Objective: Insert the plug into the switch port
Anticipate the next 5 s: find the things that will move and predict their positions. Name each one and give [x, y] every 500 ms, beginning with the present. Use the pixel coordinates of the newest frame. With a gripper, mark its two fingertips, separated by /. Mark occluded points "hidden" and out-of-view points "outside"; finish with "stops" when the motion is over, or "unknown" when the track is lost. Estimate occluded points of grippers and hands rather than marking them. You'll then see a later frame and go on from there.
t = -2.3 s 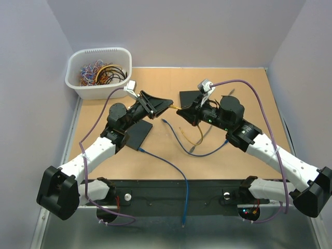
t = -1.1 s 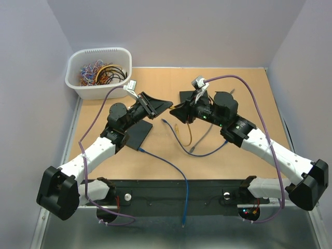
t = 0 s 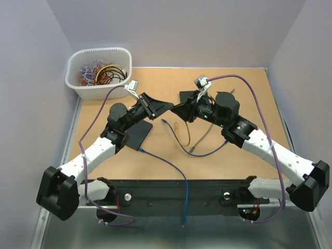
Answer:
yellow ethernet cable: [189, 136] [187, 136] [182, 136] [182, 137] [183, 137] [183, 137] [183, 137] [183, 138] [183, 144] [188, 152] [190, 154]
robot's left gripper: [172, 104]/[173, 104] [172, 104]/[173, 104] [172, 105]/[173, 104] [173, 105]/[173, 105] [174, 106]/[174, 106] [174, 106]/[175, 106] [174, 106]/[175, 105] [174, 107]/[175, 106] [142, 109]/[151, 103] [122, 120]/[133, 112] [122, 129]/[131, 120]
robot's right gripper: [170, 109]/[172, 108] [169, 111]/[172, 109] [169, 112]/[171, 110] [169, 112]/[171, 110] [170, 113]/[174, 110] [172, 112]/[174, 111] [173, 111]/[175, 110] [173, 112]/[174, 111] [169, 121]/[170, 121] [157, 141]/[158, 140] [156, 147]/[156, 147]

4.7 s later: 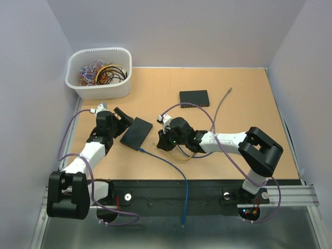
black network switch: [136, 133] [136, 133] [136, 133] [136, 133] [136, 133] [136, 133] [135, 132] [134, 132] [134, 131] [135, 130] [144, 133]
yellow ethernet cable: [191, 155] [190, 153] [189, 152] [188, 151] [188, 151] [188, 151] [187, 150] [186, 150] [185, 149] [186, 149] [193, 152]
robot's left gripper: [122, 127]/[132, 119] [123, 129]/[131, 121] [125, 130]/[133, 123] [125, 130]/[133, 123] [125, 129]/[133, 123] [125, 129]/[133, 122] [126, 128]/[134, 122] [125, 128]/[133, 122] [125, 127]/[133, 122] [126, 126]/[134, 121] [137, 128]/[145, 124]
robot's right gripper: [157, 146]/[158, 145] [155, 147]/[155, 146] [148, 146]/[149, 146] [147, 145]/[148, 144] [147, 144]/[148, 143] [147, 143]/[147, 142] [147, 142]/[148, 141] [145, 141]/[146, 141] [145, 140]/[146, 139] [145, 139]/[145, 138] [155, 141]/[155, 141]

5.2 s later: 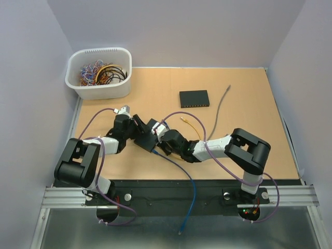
long blue ethernet cable: [193, 182] [197, 177] [199, 173] [199, 172] [195, 174] [190, 178] [187, 180] stops
robot's left gripper: [142, 131]/[149, 128] [141, 133]/[148, 130] [137, 131]/[144, 128] [137, 129]/[144, 126] [135, 133]/[146, 127] [134, 131]/[145, 125] [131, 126]/[142, 120] stops
robot's right gripper: [159, 145]/[160, 144] [158, 145]/[159, 144] [154, 141]/[155, 140] [154, 140]/[155, 140] [149, 145]/[154, 139] [146, 136]/[155, 126] [160, 111]/[170, 106] [161, 119]/[168, 117] [165, 118]/[169, 117] [165, 120]/[169, 119] [163, 121]/[167, 121]

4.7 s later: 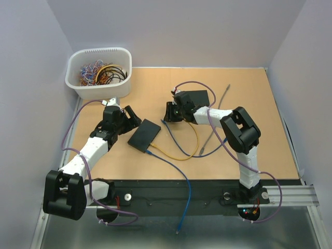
yellow ethernet cable: [193, 154] [193, 154] [193, 154] [193, 154] [193, 154] [193, 155] [193, 157] [192, 159] stops
short blue ethernet cable: [190, 156] [190, 156] [190, 156] [190, 156] [191, 156] [194, 159] [199, 162] stops
robot's left gripper: [129, 126]/[140, 120] [129, 126]/[140, 121] [129, 126]/[140, 121] [129, 126]/[140, 121] [129, 126]/[140, 121] [129, 126]/[140, 121] [133, 128]/[143, 123] [134, 129]/[144, 124] stops
robot's right gripper: [164, 120]/[169, 119] [162, 121]/[167, 121] [160, 121]/[165, 122] [161, 124]/[164, 124] [161, 124]/[162, 124] [168, 126]/[168, 126] [170, 136]/[171, 135] [166, 141]/[167, 140] [159, 144]/[160, 143] [160, 141]/[161, 141] [158, 140]/[159, 139]

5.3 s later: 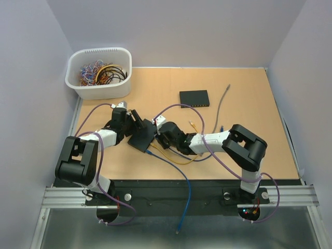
yellow ethernet cable: [191, 160] [192, 159] [192, 158] [192, 156] [191, 157] [189, 158] [189, 158] [186, 161] [188, 160] [188, 157] [189, 154]
long blue ethernet cable: [187, 180] [188, 178] [189, 177] [190, 176] [185, 178] [179, 179] [178, 179] [172, 182] [175, 181] [180, 178] [185, 175]
short blue ethernet cable: [198, 161] [198, 160] [198, 159] [197, 157] [197, 158] [197, 157] [196, 157] [195, 158] [197, 157] [196, 155] [196, 152]
robot's left gripper: [136, 129]/[146, 125] [136, 128]/[146, 123] [137, 127]/[146, 123] [137, 127]/[146, 123] [140, 124]/[149, 121] [143, 122]/[152, 119] [143, 122]/[153, 120] [144, 122]/[153, 120] [145, 122]/[154, 120] [145, 124]/[153, 122] [138, 123]/[146, 120]
robot's right gripper: [158, 141]/[159, 140] [159, 138]/[160, 137] [159, 137]/[160, 136] [157, 137]/[158, 136] [157, 139]/[157, 138] [157, 139]/[158, 138] [157, 139]/[158, 139] [156, 140]/[157, 139] [158, 138]/[159, 138] [158, 139]/[159, 138] [154, 134]/[154, 133]

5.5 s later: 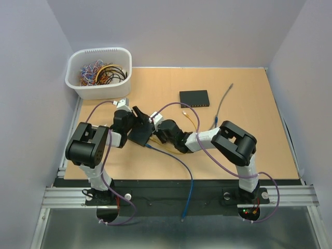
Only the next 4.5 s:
black network switch: [143, 130] [145, 132] [148, 134] stops
long blue ethernet cable: [190, 173] [188, 176] [187, 180] stops
grey ethernet cable: [216, 119] [216, 119] [216, 119] [216, 119] [216, 119] [216, 119] [216, 119] [216, 122] [208, 125] [197, 136]
robot's left gripper: [140, 120]/[148, 117] [144, 121]/[152, 118] [143, 124]/[150, 120] [136, 110]/[145, 105] [151, 80]/[159, 78] [147, 67]/[154, 63] [146, 67]/[152, 62] [140, 87]/[151, 83] [138, 95]/[149, 91] [145, 100]/[152, 98]
robot's right gripper: [155, 133]/[156, 133] [154, 136]/[161, 130] [157, 129]/[168, 121] [172, 105]/[188, 102] [213, 94]/[223, 100] [217, 92]/[227, 96] [224, 94]/[227, 95] [222, 93]/[222, 93] [192, 82]/[192, 82] [179, 111]/[179, 111]

